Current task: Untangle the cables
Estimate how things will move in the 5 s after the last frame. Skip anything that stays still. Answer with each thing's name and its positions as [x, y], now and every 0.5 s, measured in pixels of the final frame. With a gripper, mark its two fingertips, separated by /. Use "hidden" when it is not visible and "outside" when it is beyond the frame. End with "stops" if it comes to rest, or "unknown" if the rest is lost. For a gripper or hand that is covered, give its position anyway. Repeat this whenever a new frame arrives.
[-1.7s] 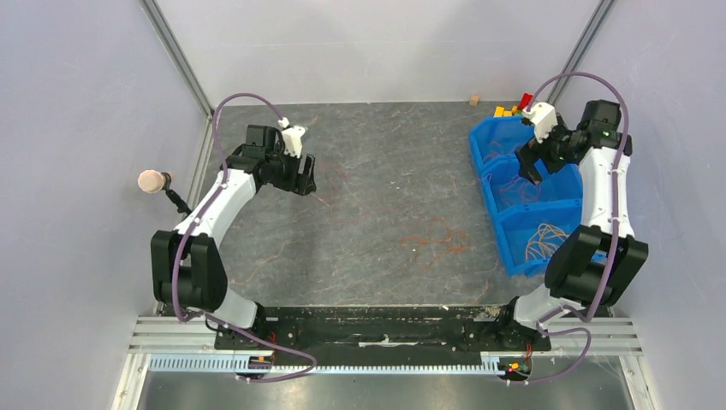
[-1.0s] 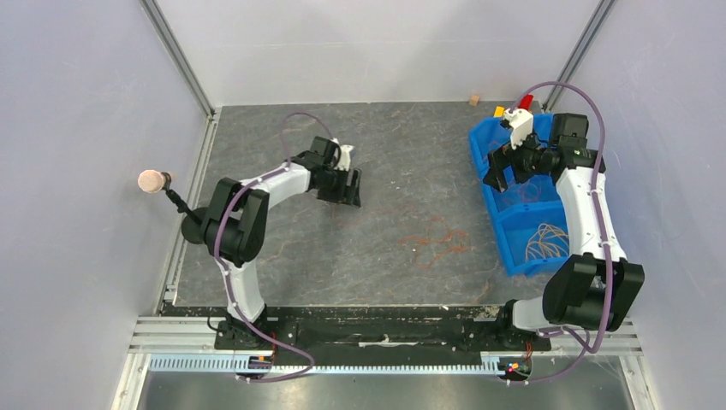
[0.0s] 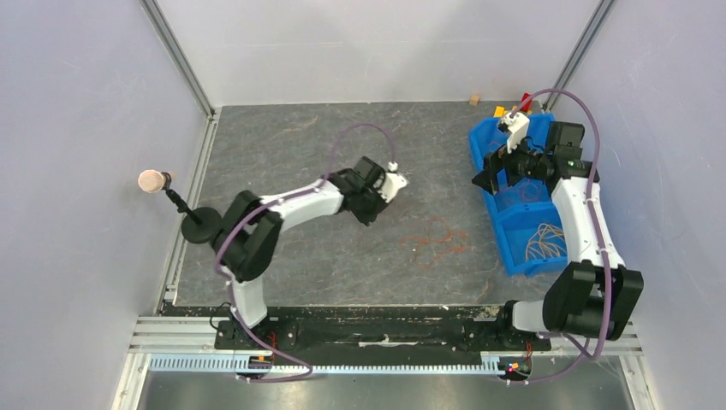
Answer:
thin pink cable: [391, 208] [388, 200] [385, 192] [426, 157] [501, 129] [528, 148] [519, 182] [519, 187] stops
robot's left gripper: [374, 219]/[374, 219] [382, 189]/[382, 189] [381, 178]/[381, 178] [363, 164]/[371, 189] [363, 163]/[372, 186] [361, 167]/[371, 189] [355, 175]/[366, 196] [352, 178]/[363, 199] stops
robot's right gripper: [472, 180]/[493, 161] [407, 188]/[418, 152] [381, 179]/[382, 178] [430, 133]/[430, 133] [518, 89]/[519, 89] [540, 120]/[540, 120] [523, 171]/[523, 171] [524, 191]/[531, 178] [520, 176]/[532, 158] [482, 188]/[494, 177] [509, 186]/[509, 186]

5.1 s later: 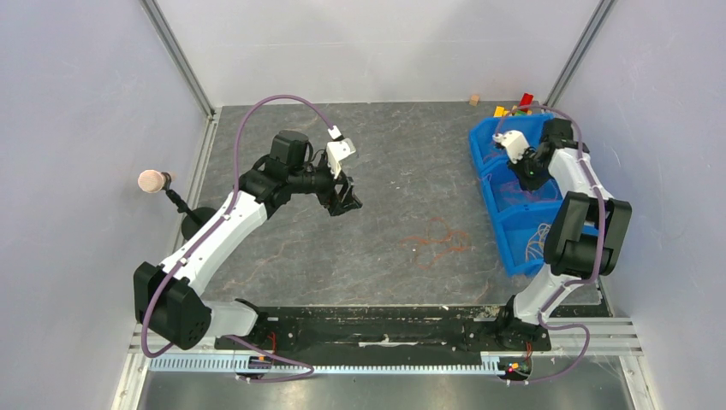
thin orange cable: [437, 242] [437, 242] [437, 242] [437, 242] [437, 242] [437, 242] [437, 242] [437, 242] [437, 245] [434, 240] [423, 214]
robot's left gripper: [350, 183]/[361, 204] [349, 184]/[360, 205] [349, 185]/[360, 205] [348, 186]/[360, 207] [348, 187]/[359, 207] [346, 186]/[358, 207] [343, 187]/[355, 208] [372, 220]/[381, 235] [403, 244]/[408, 254] [399, 241]/[399, 241] [349, 204]/[349, 204]
robot's right gripper: [522, 187]/[522, 187] [512, 187]/[522, 179] [487, 177]/[500, 170] [490, 178]/[491, 177] [523, 193]/[524, 192] [504, 176]/[527, 153] [452, 258]/[450, 226] [441, 246]/[445, 217] [450, 235]/[460, 214] [467, 241]/[471, 234] [474, 208]/[474, 207]

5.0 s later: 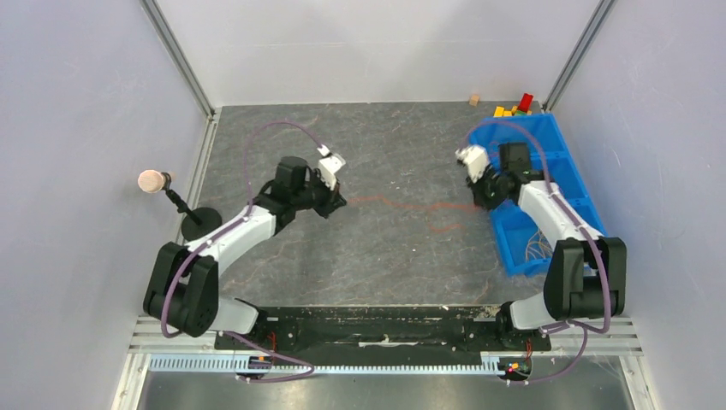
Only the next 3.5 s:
thin orange cable: [422, 211] [447, 128] [471, 121] [515, 100] [516, 128] [509, 139] [507, 146] [512, 145]
robot's left gripper: [346, 202]/[346, 202] [340, 181]/[350, 190] [341, 179]/[352, 190] [341, 180]/[352, 191] [341, 183]/[352, 193] [337, 185]/[348, 195] [331, 190]/[345, 200] [326, 167]/[345, 175]
robot's right gripper: [475, 202]/[475, 202] [479, 98]/[480, 98] [496, 76]/[496, 76] [540, 49]/[540, 49] [554, 73]/[555, 73] [536, 113]/[536, 113] [506, 134]/[526, 124] [500, 113]/[531, 98]

